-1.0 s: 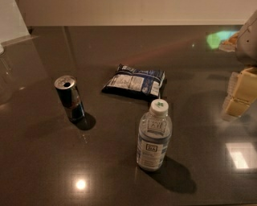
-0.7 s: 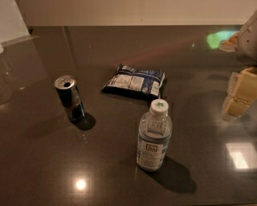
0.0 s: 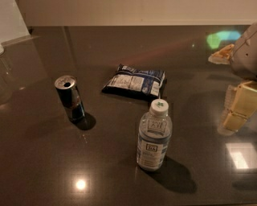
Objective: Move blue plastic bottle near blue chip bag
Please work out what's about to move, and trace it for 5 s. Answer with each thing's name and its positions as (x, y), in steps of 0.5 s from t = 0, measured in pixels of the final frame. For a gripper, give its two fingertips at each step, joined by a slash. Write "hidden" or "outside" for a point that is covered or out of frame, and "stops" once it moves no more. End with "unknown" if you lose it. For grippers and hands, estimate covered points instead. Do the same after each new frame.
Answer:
clear plastic bottle with blue label: (154, 138) (154, 138) (154, 138) (154, 138) (154, 138) (156, 133) (161, 120) (167, 95) (168, 79) (171, 77) (175, 76)
robot gripper: (209, 60)/(222, 133) (188, 77)/(204, 154) (175, 86)/(191, 167) (166, 92)/(177, 171) (153, 98)/(156, 167) (146, 107)/(146, 143) (152, 97)/(151, 124) (158, 75)/(156, 95) (160, 62)/(158, 77) (163, 61)/(161, 73) (167, 60)/(166, 71)

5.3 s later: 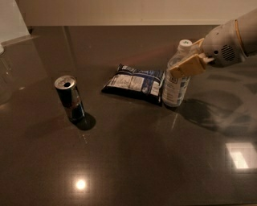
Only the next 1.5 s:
clear plastic bottle with blue label: (177, 75) (176, 77) (175, 79) (175, 80)
robot gripper: (169, 60)/(169, 70) (169, 61)/(167, 75) (169, 62)/(166, 80) (169, 62)/(165, 83)

